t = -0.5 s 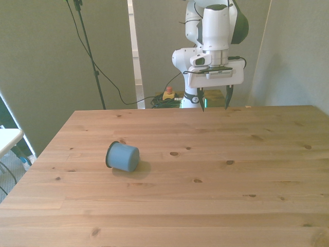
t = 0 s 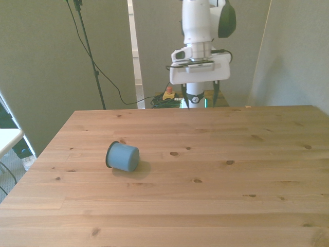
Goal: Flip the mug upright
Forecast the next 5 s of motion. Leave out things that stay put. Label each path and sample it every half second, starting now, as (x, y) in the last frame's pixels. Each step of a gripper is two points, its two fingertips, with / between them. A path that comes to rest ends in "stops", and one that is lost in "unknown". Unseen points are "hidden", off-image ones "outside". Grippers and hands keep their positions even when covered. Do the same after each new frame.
blue enamel mug: (123, 156) (123, 156) (123, 156) (123, 156) (123, 156) (123, 156) (123, 156) (123, 157) (124, 157) (125, 157) (130, 157)
gripper: (189, 108)/(211, 106) (135, 104)/(158, 100) (102, 105)/(123, 100) (79, 127)/(98, 122) (85, 139)/(104, 133) (104, 151)/(122, 144) (115, 157)/(131, 148) (120, 155)/(136, 144) (121, 154)/(137, 143) (122, 156)/(137, 146) (125, 155)/(134, 149)

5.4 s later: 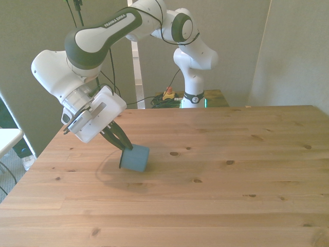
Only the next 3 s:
blue enamel mug: (134, 157) (129, 158) (123, 158) (118, 158) (116, 158) (115, 157) (113, 161)
gripper: (127, 151)/(130, 149) (126, 149)/(126, 149) (126, 148)/(126, 148) (126, 150)/(126, 150) (126, 150)/(126, 150) (124, 148)/(125, 149) (115, 145)/(129, 145)

